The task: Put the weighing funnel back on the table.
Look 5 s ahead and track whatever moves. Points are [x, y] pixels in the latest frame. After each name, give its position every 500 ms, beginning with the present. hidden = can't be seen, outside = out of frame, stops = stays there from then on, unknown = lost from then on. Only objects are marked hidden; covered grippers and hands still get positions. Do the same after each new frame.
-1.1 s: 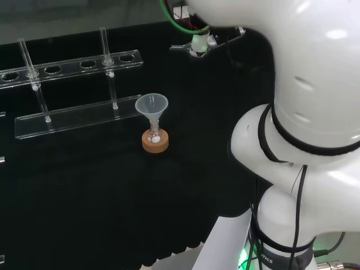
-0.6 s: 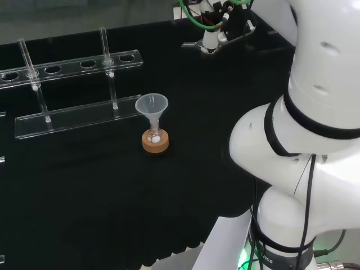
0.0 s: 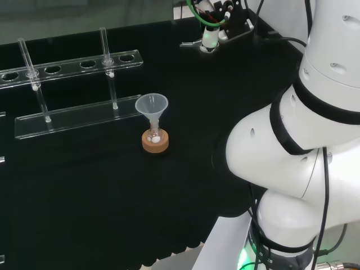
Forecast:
glass weighing funnel: [200, 46] [196, 48] [185, 63] [182, 77] [181, 87] [181, 93] [177, 98] stops
robot's hand: [212, 48] [212, 45] [193, 67] [194, 75] [192, 86] [192, 93] [188, 97] stops

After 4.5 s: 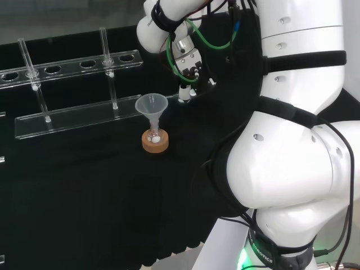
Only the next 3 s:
robot's hand: [189, 97] [190, 98] [190, 99] [187, 100] [181, 93] [184, 83] [187, 68]

